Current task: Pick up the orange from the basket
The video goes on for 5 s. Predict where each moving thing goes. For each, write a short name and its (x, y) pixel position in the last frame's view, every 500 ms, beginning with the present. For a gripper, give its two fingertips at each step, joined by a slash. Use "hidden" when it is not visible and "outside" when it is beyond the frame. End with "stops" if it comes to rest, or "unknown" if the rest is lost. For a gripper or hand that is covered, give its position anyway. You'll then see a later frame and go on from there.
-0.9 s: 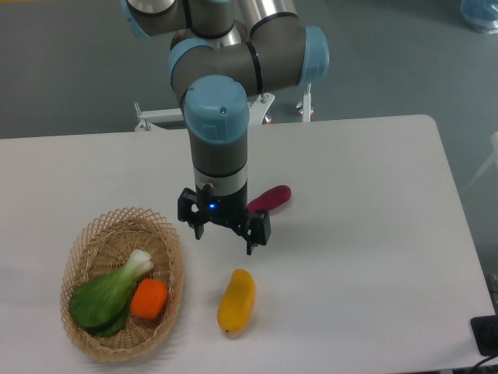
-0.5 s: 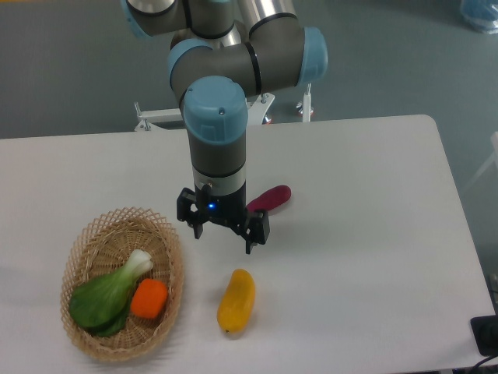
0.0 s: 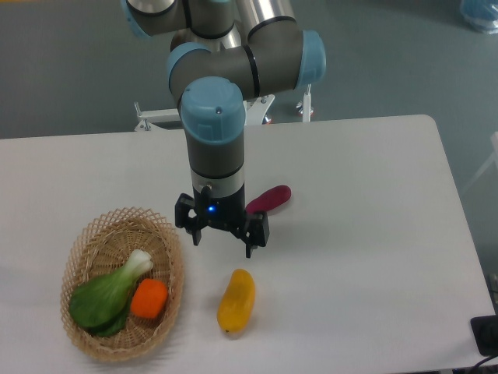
orange: (149, 299) (149, 299) (149, 299) (149, 299) (149, 299) (148, 300) (146, 301) (141, 303) (139, 303) (173, 296) (251, 256)
gripper: (248, 253)/(200, 242) (227, 264)/(178, 255) (193, 274)/(146, 265) (171, 300)/(127, 287) (167, 305)/(125, 289) (168, 304)/(128, 289) (162, 304)/(126, 289) (153, 303)/(132, 295) (147, 302)/(130, 295) (181, 296)/(161, 289) (254, 262)/(234, 254)

